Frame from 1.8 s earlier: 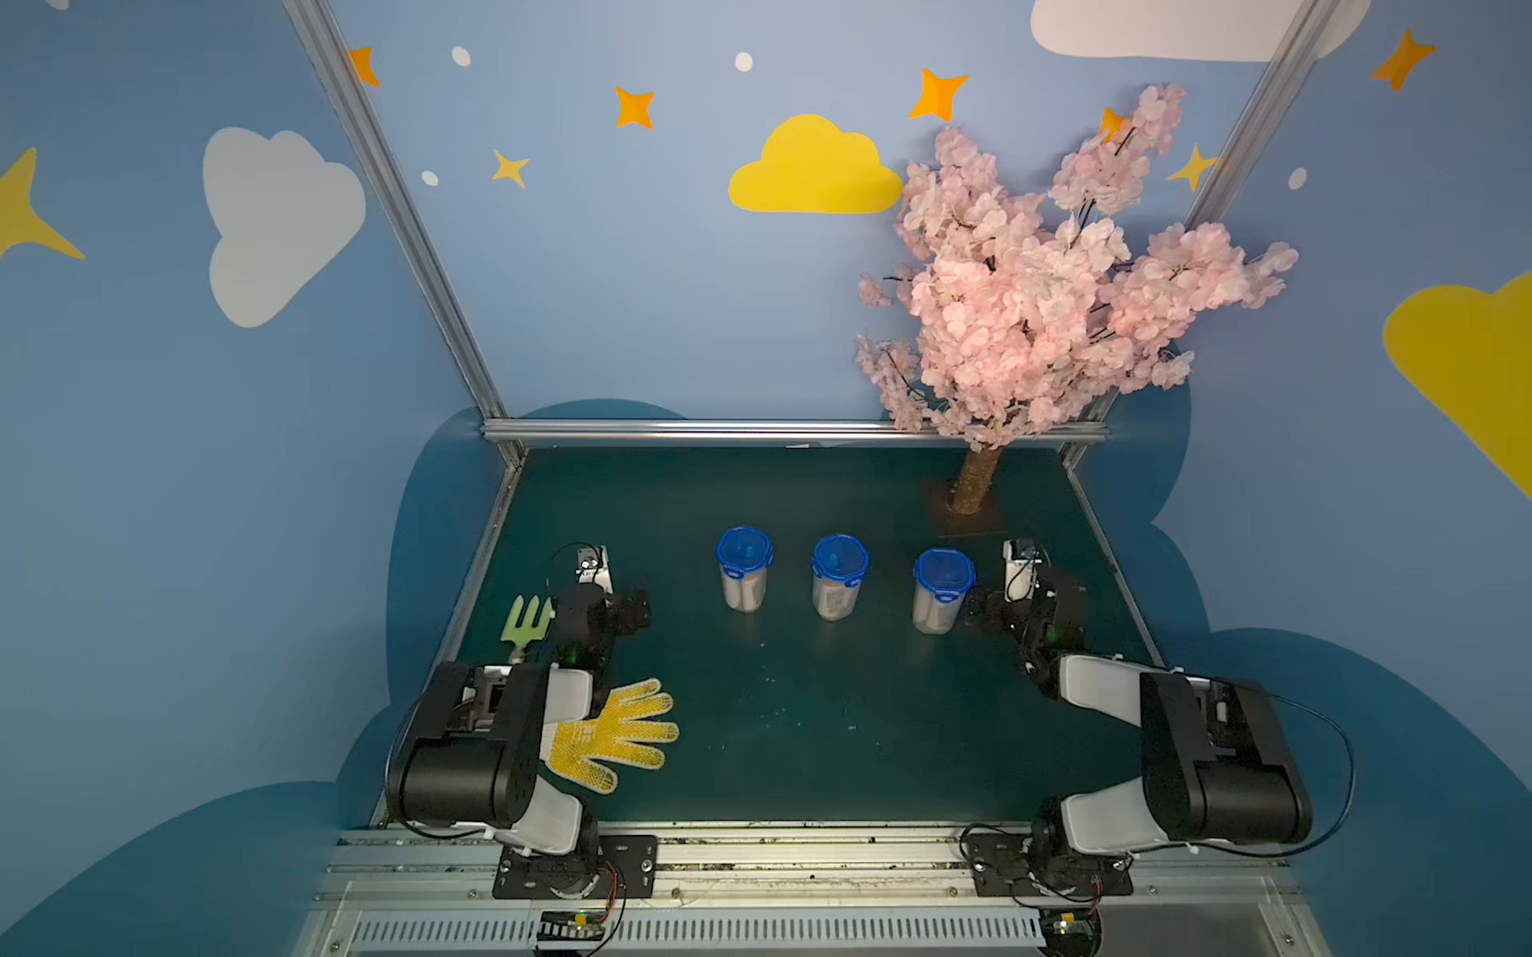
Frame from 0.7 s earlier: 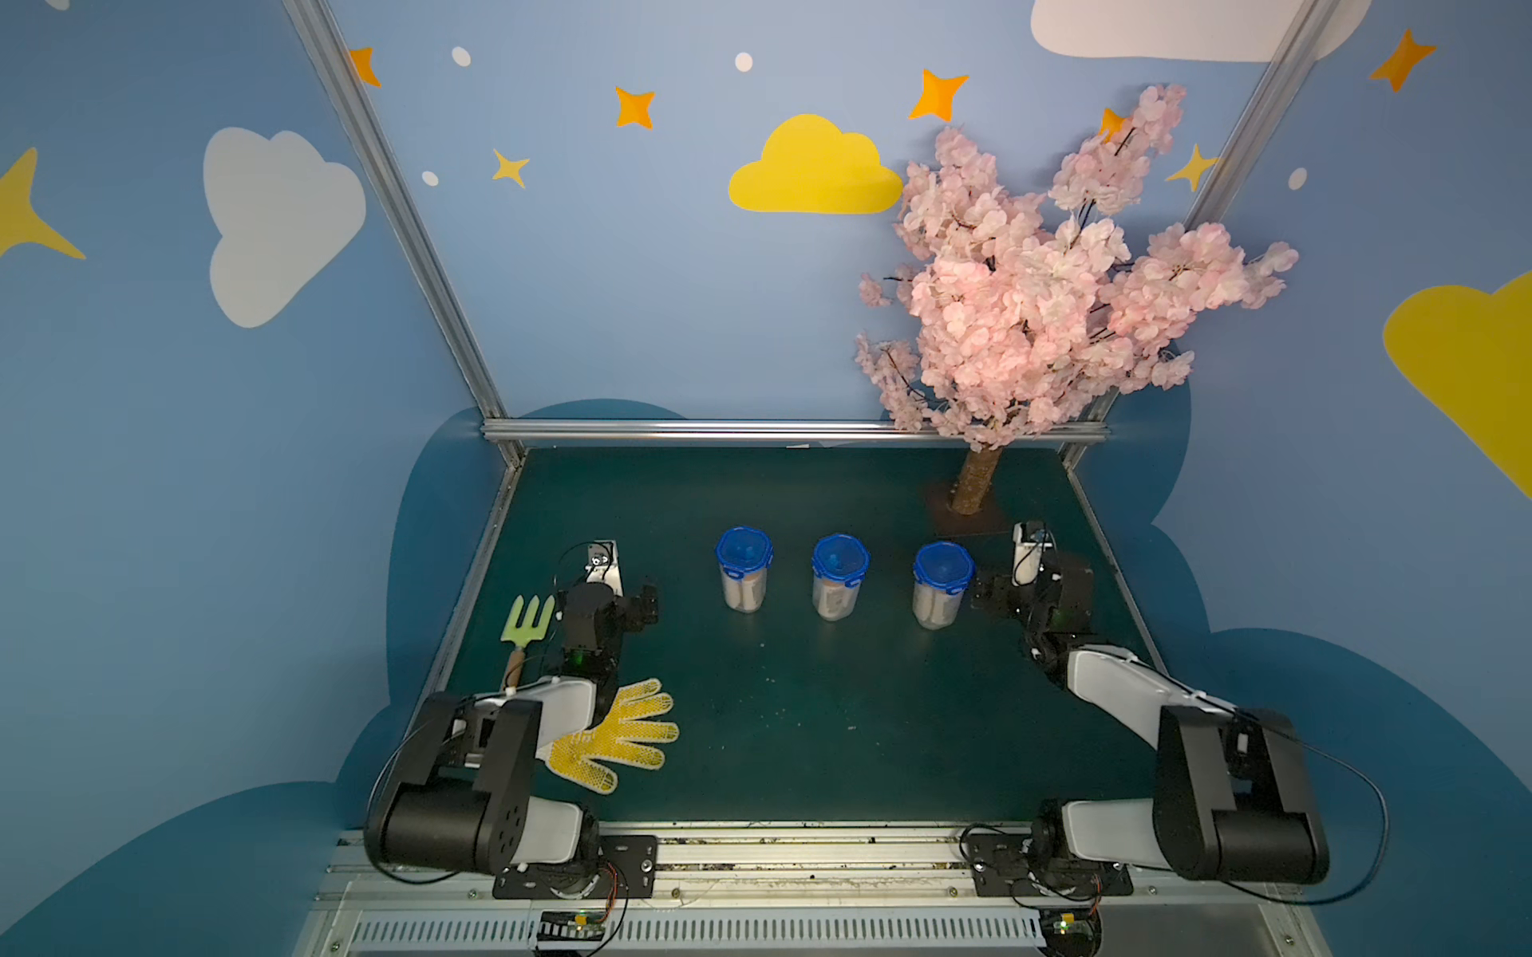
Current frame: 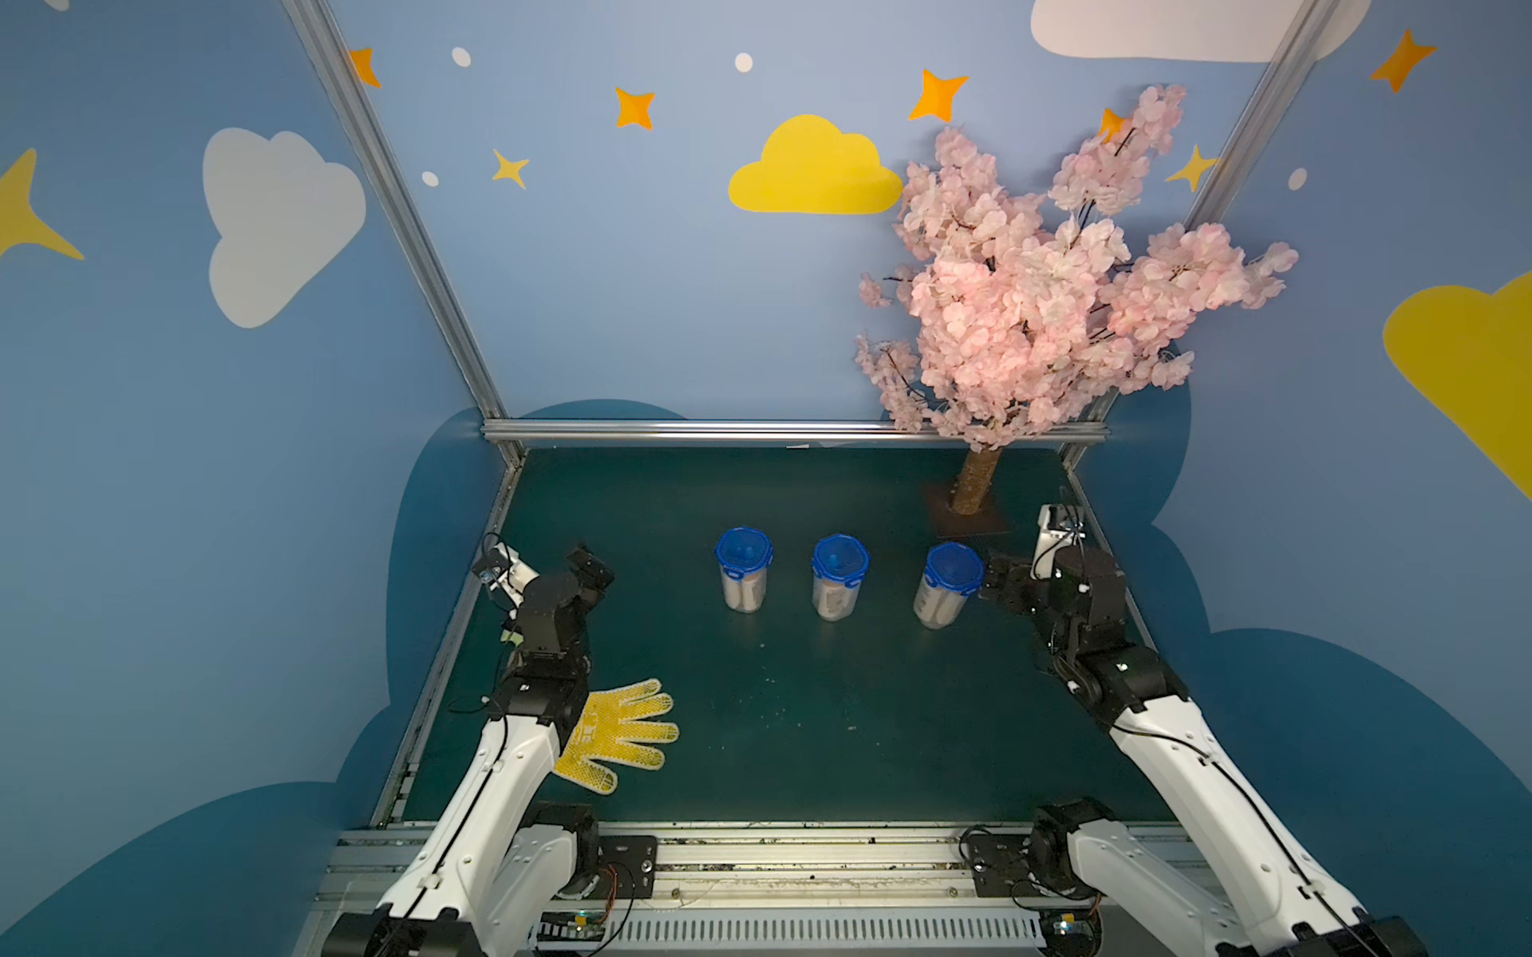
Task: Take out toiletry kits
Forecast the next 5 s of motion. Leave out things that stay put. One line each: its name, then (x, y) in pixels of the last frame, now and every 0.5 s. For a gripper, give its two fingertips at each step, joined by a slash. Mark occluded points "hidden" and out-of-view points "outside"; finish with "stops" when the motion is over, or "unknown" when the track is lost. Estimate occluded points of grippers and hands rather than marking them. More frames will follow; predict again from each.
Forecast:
clear container with blue lid: (838, 577) (838, 577) (838, 577) (838, 577) (839, 577) (860, 569) (882, 559) stops
left gripper: (584, 545)/(610, 579) (632, 535)/(653, 568) (672, 527)/(688, 561) (680, 533)/(692, 565) (686, 536)/(695, 567) (693, 535)/(702, 566) (701, 530)/(709, 563) (706, 522)/(713, 557) (712, 510)/(718, 546) (735, 511)/(745, 542) (751, 517)/(763, 545)
right gripper: (991, 560)/(986, 596) (870, 560)/(876, 596) (777, 558)/(791, 594) (794, 550)/(807, 586) (806, 545)/(818, 581) (830, 534)/(839, 571) (851, 524)/(858, 562) (859, 511)/(864, 549) (838, 530)/(849, 561) (800, 551)/(816, 572) (778, 554)/(795, 573)

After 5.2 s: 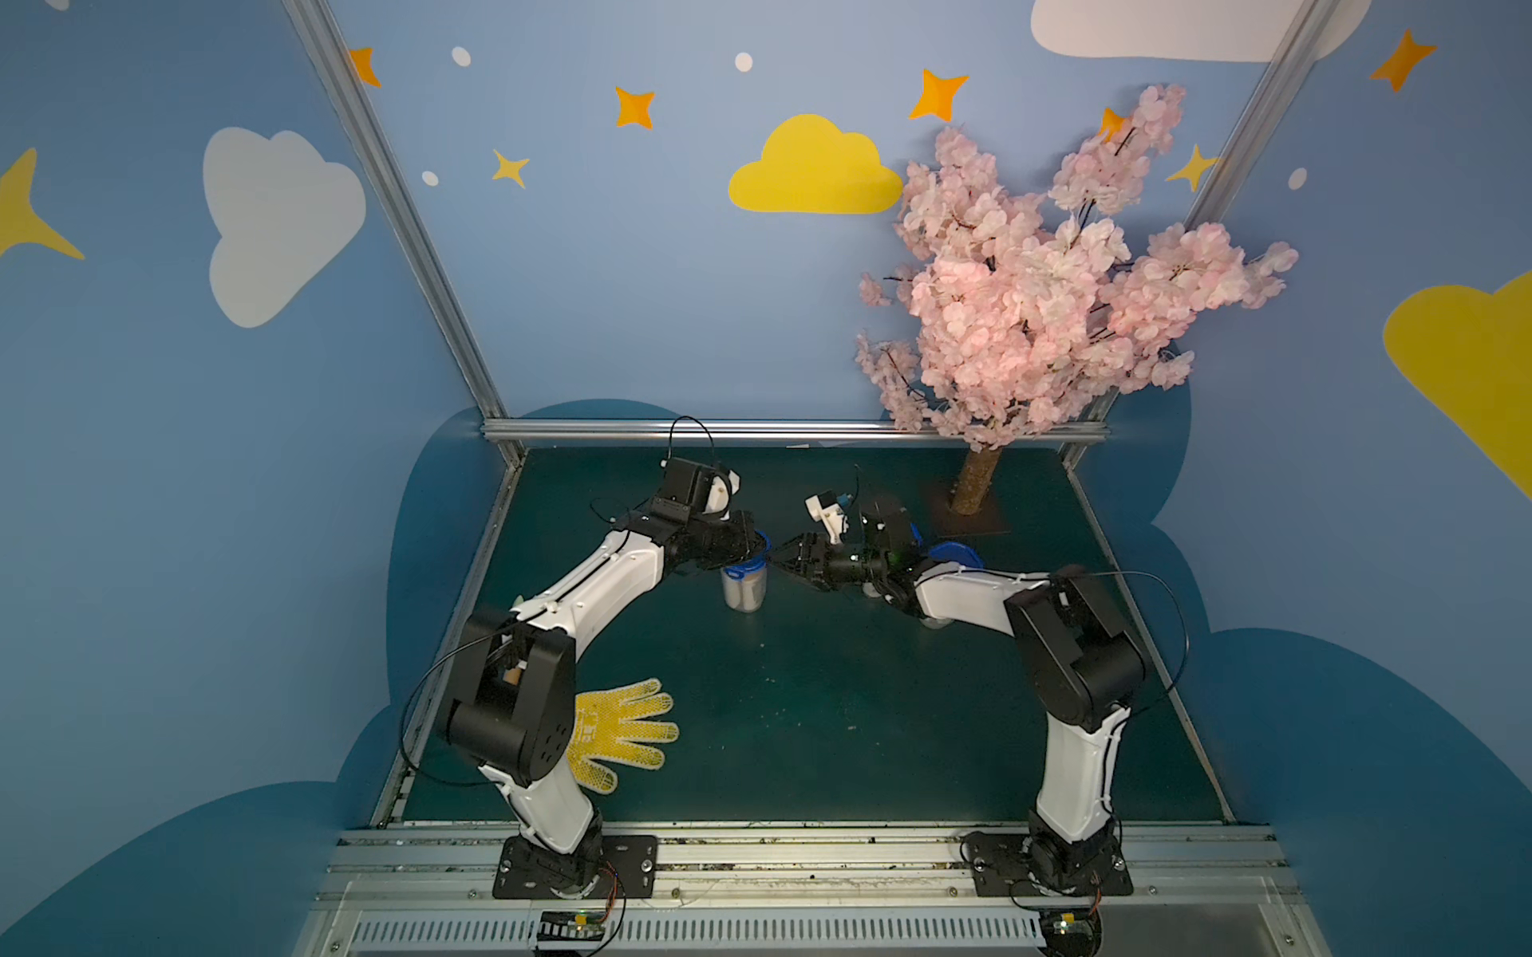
left gripper: (752, 519)/(764, 545) (752, 517)/(764, 547) (752, 521)/(766, 548) (758, 530)/(764, 556) (761, 535)/(764, 560) (757, 538)/(758, 562) (758, 538)/(758, 562) (755, 534)/(757, 560) (754, 534)/(757, 560) (718, 579)/(720, 612) (728, 569)/(728, 601)
right gripper: (773, 553)/(790, 574) (765, 546)/(780, 571) (763, 543)/(778, 569) (770, 545)/(780, 571) (771, 548)/(780, 572) (771, 552)/(782, 574) (772, 549)/(785, 570) (779, 531)/(796, 551) (792, 524)/(807, 543) (792, 512)/(804, 534) (771, 543)/(785, 569)

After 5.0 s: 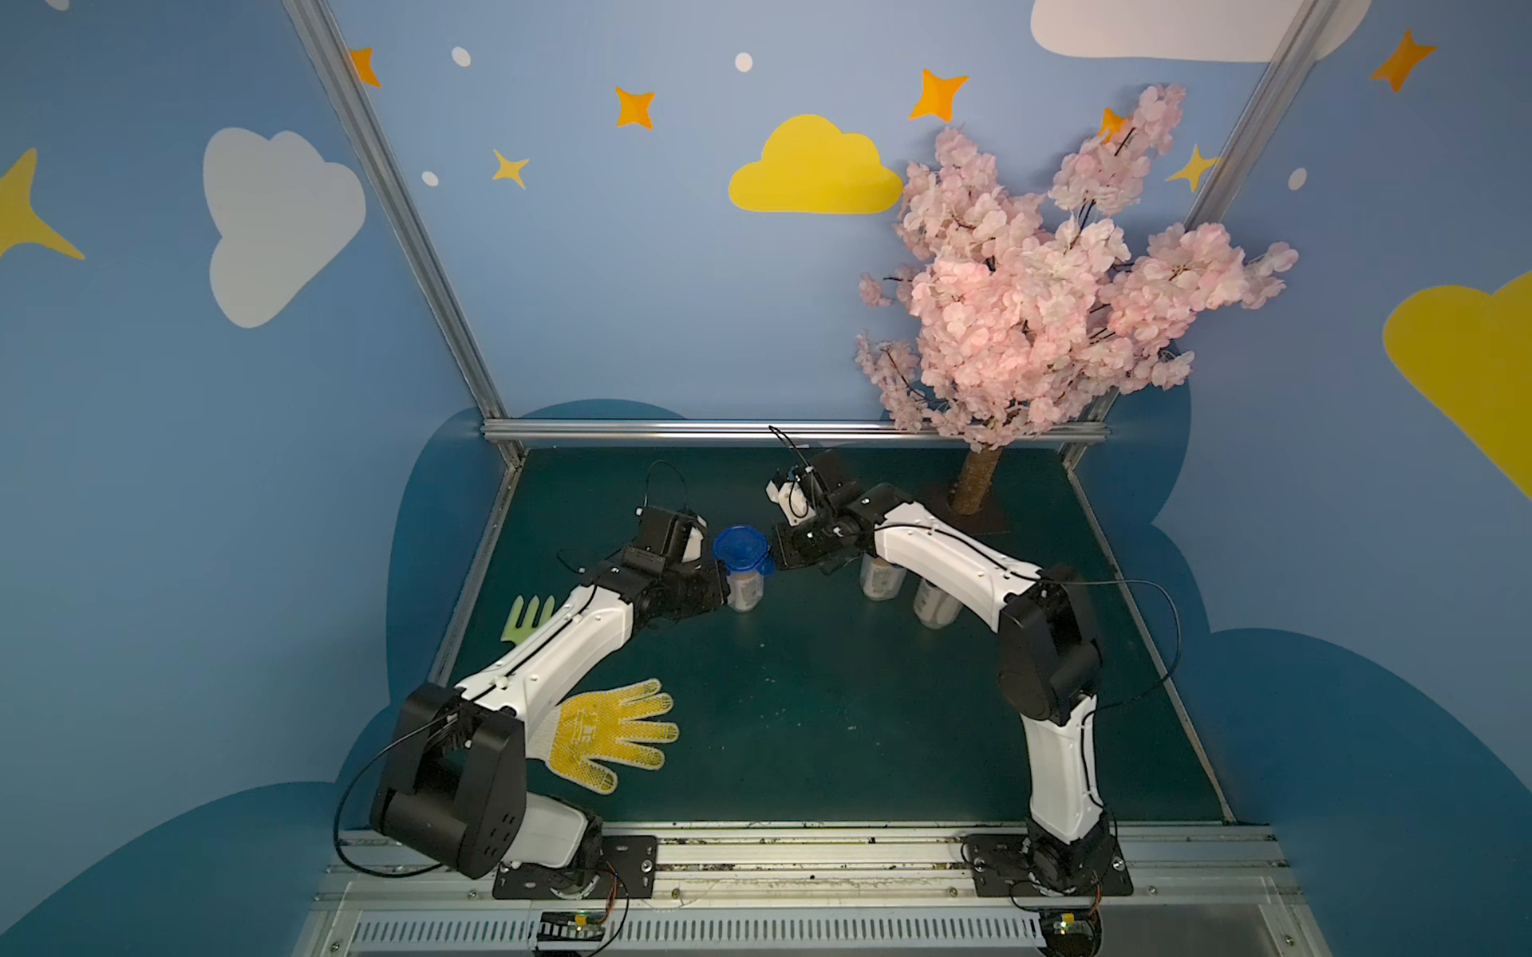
left gripper: (728, 569)/(728, 601) (705, 559)/(707, 589) (716, 567)/(716, 598) (714, 554)/(714, 587) (705, 546)/(704, 578) (712, 552)/(710, 586) (724, 559)/(724, 592) (719, 551)/(720, 585) (701, 534)/(705, 568) (694, 510)/(701, 548) (732, 517)/(737, 553)

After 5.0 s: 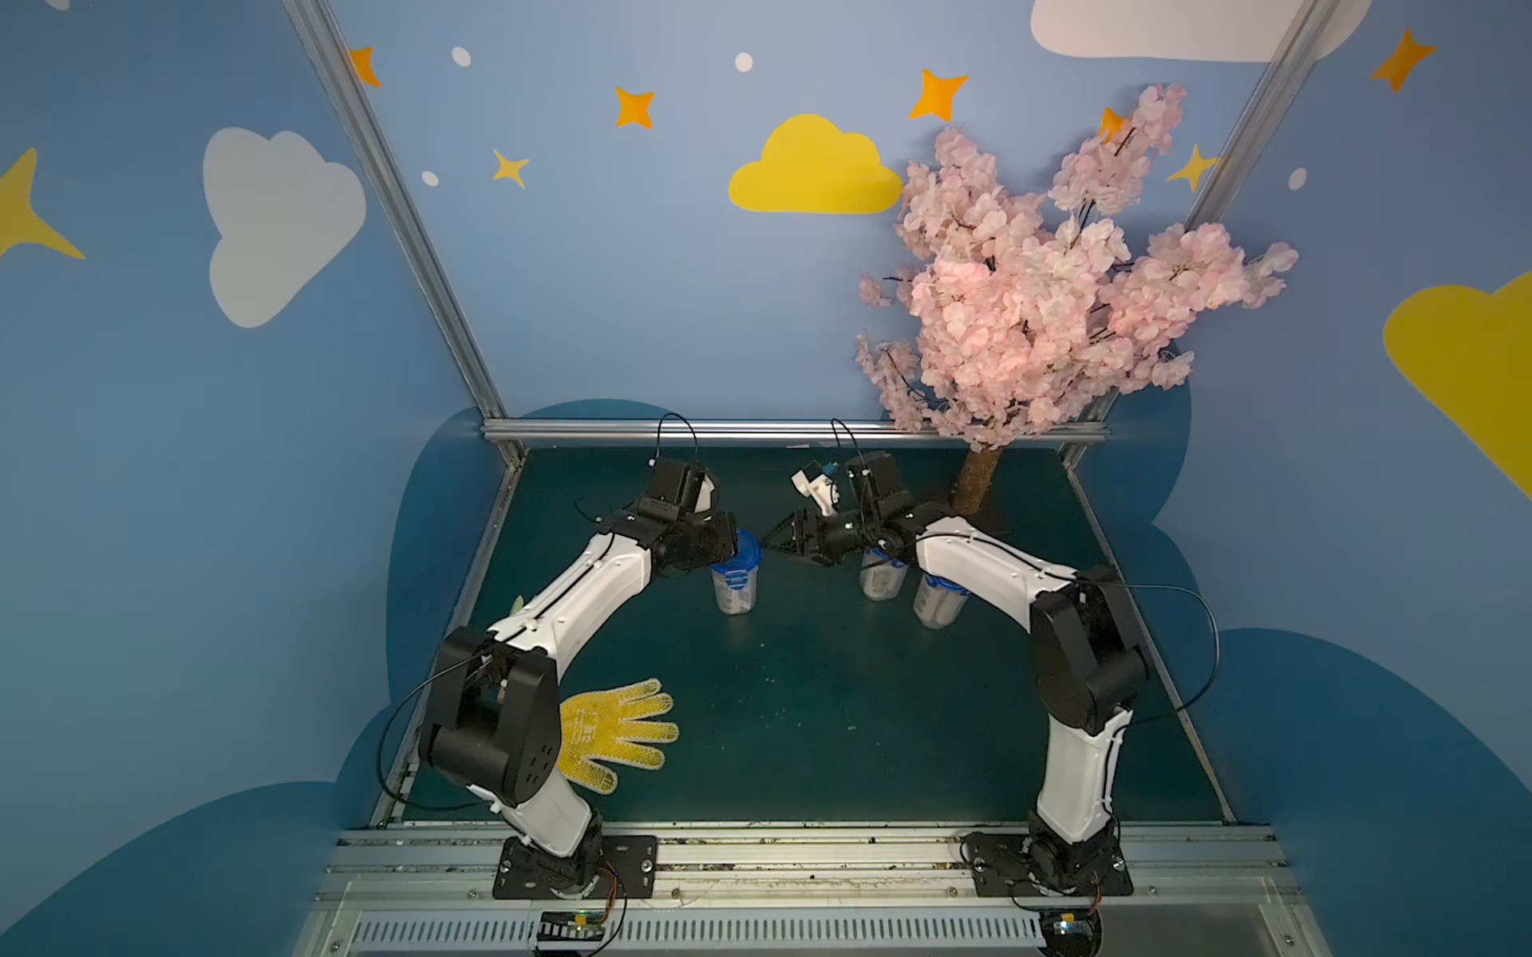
left gripper: (732, 517)/(737, 553) (737, 517)/(742, 550) (740, 519)/(744, 553) (740, 522)/(745, 555) (745, 527)/(750, 557) (749, 532)/(752, 559) (749, 534)/(752, 560) (745, 534)/(748, 562) (728, 548)/(730, 581) (707, 567)/(710, 605) (704, 563)/(706, 601)
right gripper: (761, 536)/(780, 553) (752, 531)/(771, 553) (747, 529)/(764, 553) (750, 534)/(764, 558) (753, 537)/(765, 563) (761, 538)/(773, 565) (766, 515)/(779, 542) (770, 502)/(786, 523) (774, 497)/(790, 516) (779, 492)/(793, 511) (774, 506)/(788, 528)

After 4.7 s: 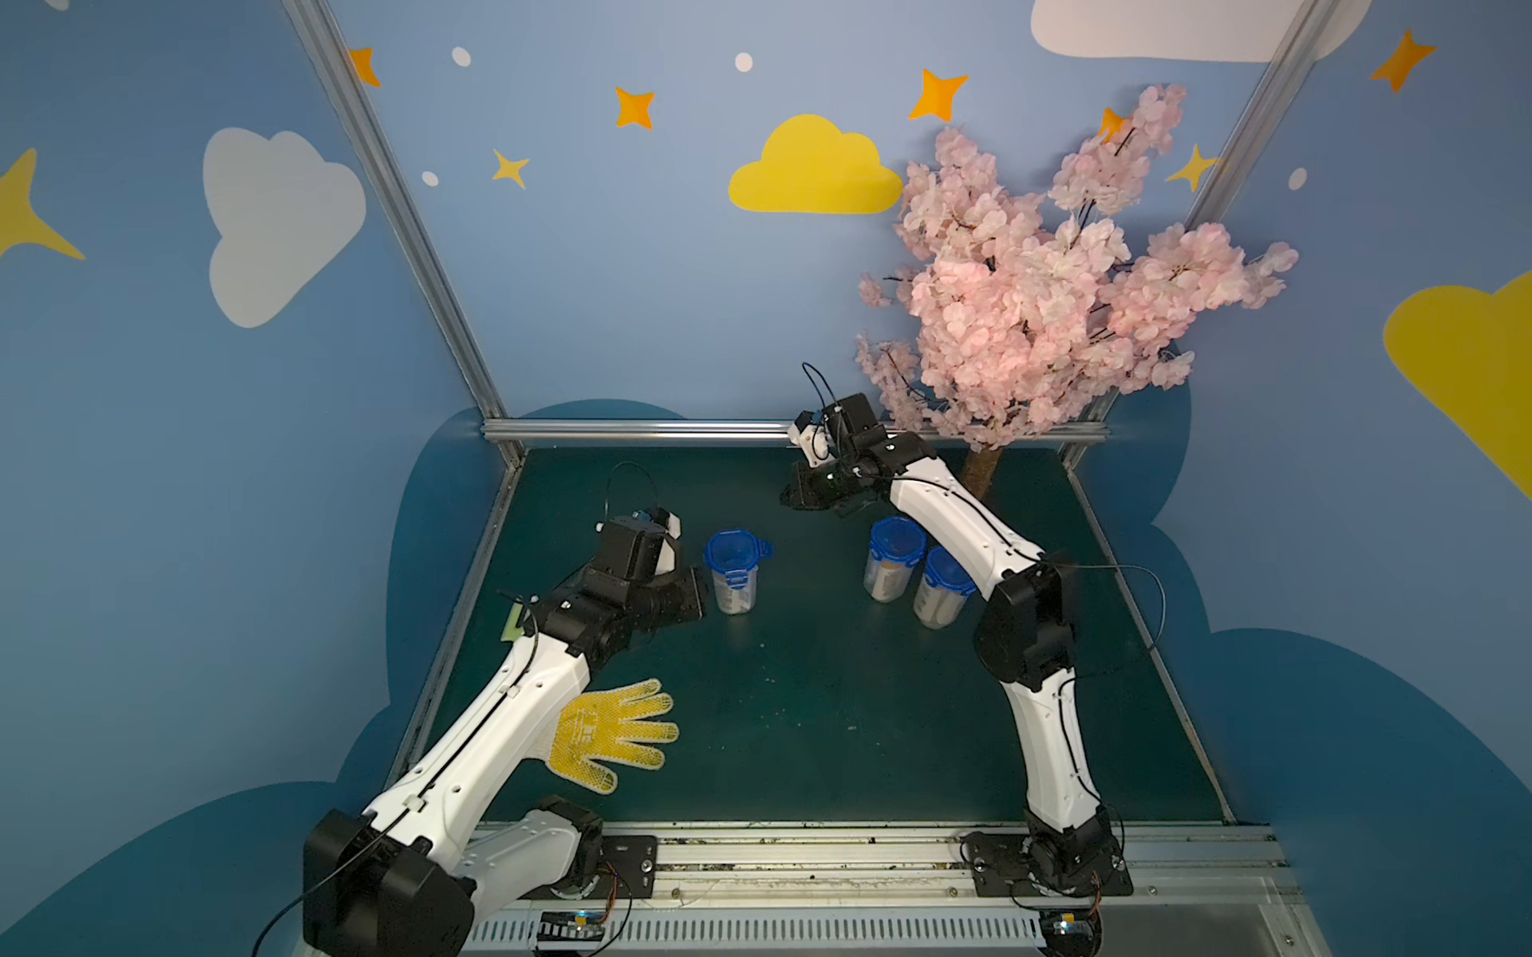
left gripper: (699, 574)/(701, 615) (708, 556)/(709, 592) (709, 544)/(709, 577) (695, 543)/(695, 575) (681, 544)/(682, 575) (669, 537)/(674, 569) (663, 525)/(673, 559) (690, 519)/(700, 555) (728, 555)/(730, 591) (716, 555)/(718, 589) (695, 553)/(699, 585)
right gripper: (780, 490)/(795, 510) (770, 516)/(784, 540) (759, 535)/(773, 561) (752, 546)/(766, 573) (755, 555)/(770, 581) (767, 545)/(781, 571) (774, 524)/(788, 547) (757, 516)/(771, 535) (759, 522)/(773, 543) (744, 543)/(757, 567) (746, 561)/(760, 583)

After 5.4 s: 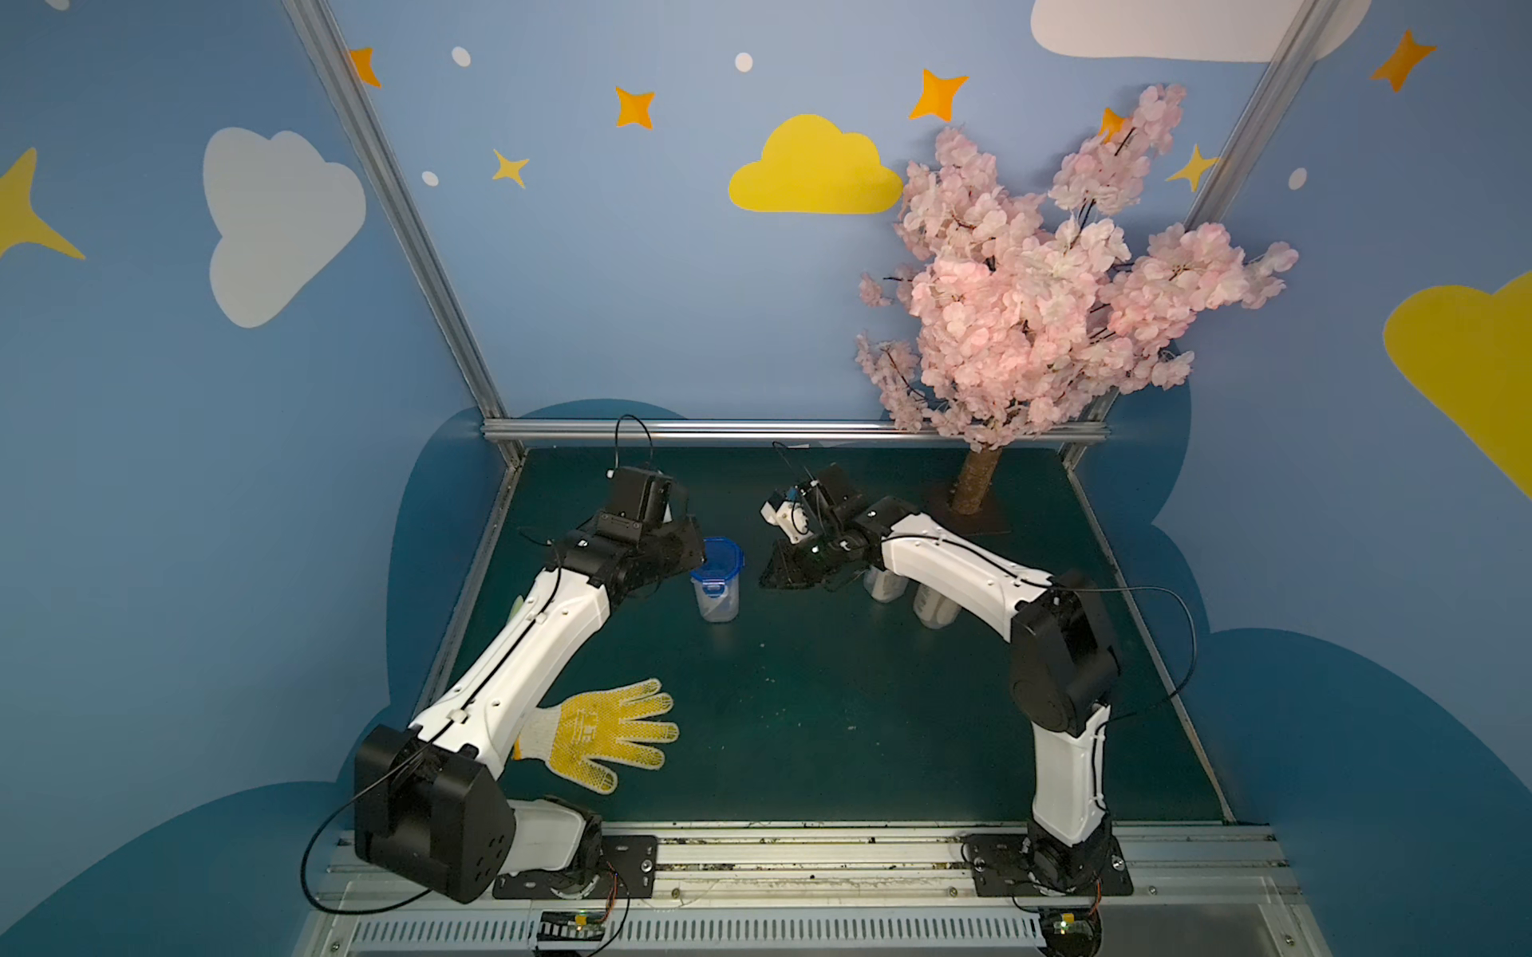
right gripper: (759, 569)/(775, 589) (742, 554)/(758, 571) (729, 543)/(746, 562) (729, 542)/(746, 563) (733, 545)/(748, 568) stops

